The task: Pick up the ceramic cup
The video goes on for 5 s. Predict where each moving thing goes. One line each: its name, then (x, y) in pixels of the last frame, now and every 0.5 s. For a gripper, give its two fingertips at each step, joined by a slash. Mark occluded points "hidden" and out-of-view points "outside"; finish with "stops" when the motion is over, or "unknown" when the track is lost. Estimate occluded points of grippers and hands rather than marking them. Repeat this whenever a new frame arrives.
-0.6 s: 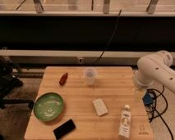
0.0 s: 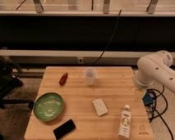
robot's right gripper: (136, 101)/(131, 82) (136, 101)/(131, 82) (136, 101)/(131, 81) (130, 93)/(124, 74) (122, 87)/(115, 70) (116, 84)/(107, 68) (110, 84)/(101, 69) (106, 86)/(95, 72) (102, 88)/(91, 75) (101, 89)/(90, 77) (102, 90)/(90, 78)

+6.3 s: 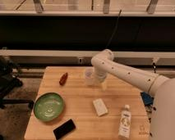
translucent white cup: (91, 76) (91, 76) (91, 76) (91, 76) (91, 76) (91, 76) (91, 77) (91, 74) (92, 69) (93, 63) (94, 60)
robot's right gripper: (103, 91)/(92, 79) (104, 91)/(92, 79) (100, 87)/(88, 76) (99, 87)/(87, 77) (99, 89)/(88, 79) (98, 89)/(89, 81) (94, 84)/(92, 82) (94, 81)/(94, 81) (96, 76)/(96, 75) (98, 70)/(97, 70) (98, 64)/(97, 63)

